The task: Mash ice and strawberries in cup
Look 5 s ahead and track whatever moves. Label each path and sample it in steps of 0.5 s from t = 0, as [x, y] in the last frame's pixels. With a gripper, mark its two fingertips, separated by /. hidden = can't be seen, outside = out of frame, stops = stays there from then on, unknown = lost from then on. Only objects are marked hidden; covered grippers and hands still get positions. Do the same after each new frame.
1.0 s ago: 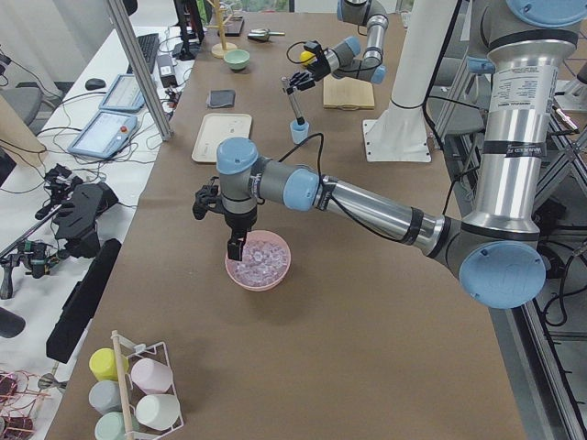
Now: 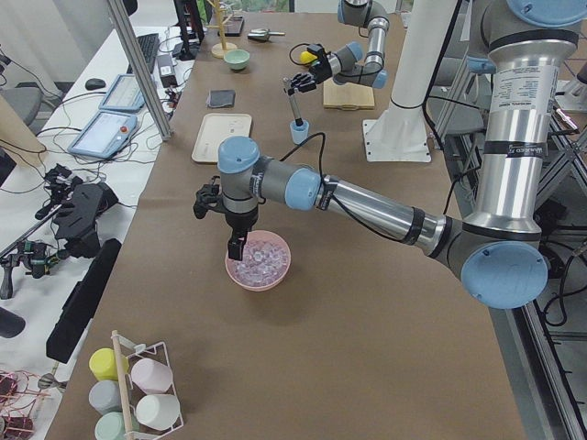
steel muddler with black tip: [293, 103] [293, 106] [293, 110] [293, 107] [286, 93] [270, 74] [253, 55] [261, 60] [270, 65] [274, 67] [277, 69]
robot's left gripper: [238, 259]/[248, 233] [238, 259]/[247, 233] [238, 260]/[247, 233] [238, 259]/[247, 233] [238, 259]/[247, 233] [237, 260]/[247, 233] [236, 254]/[246, 228] [235, 248]/[246, 223] [235, 242]/[246, 217] [234, 239]/[246, 214] [234, 236]/[246, 211]
robot's right gripper: [287, 96]/[284, 93] [287, 95]/[284, 93] [287, 103]/[284, 100] [288, 104]/[285, 102] [285, 82]/[281, 80] [258, 66]/[256, 64] [241, 52]/[240, 50] [251, 62]/[252, 59] [260, 70]/[260, 67] [266, 71]/[266, 68] [269, 72]/[269, 68]

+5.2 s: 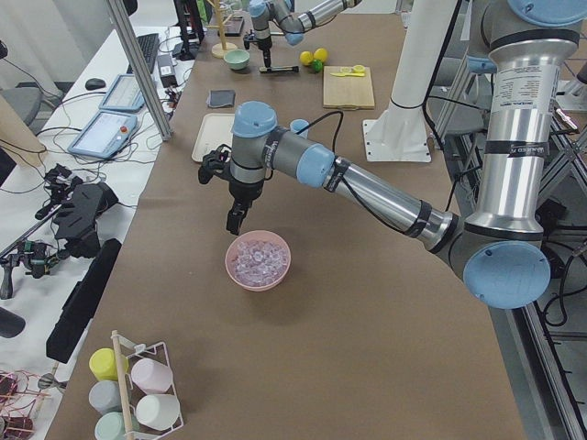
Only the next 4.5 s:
robot's left gripper: [235, 234]/[247, 209] [236, 230]/[247, 206] [233, 238]/[245, 213] [231, 261]/[241, 230] [241, 287]/[249, 254] [249, 303]/[257, 270] [264, 314]/[269, 281] [267, 319]/[272, 286] [270, 323]/[275, 289] [274, 329]/[277, 295]
robot's right gripper: [270, 72]/[270, 67] [269, 65]/[269, 56] [270, 31]/[270, 24] [285, 10]/[285, 3] [294, 6]/[293, 0] [297, 7]/[296, 1] [300, 8]/[299, 1] stops

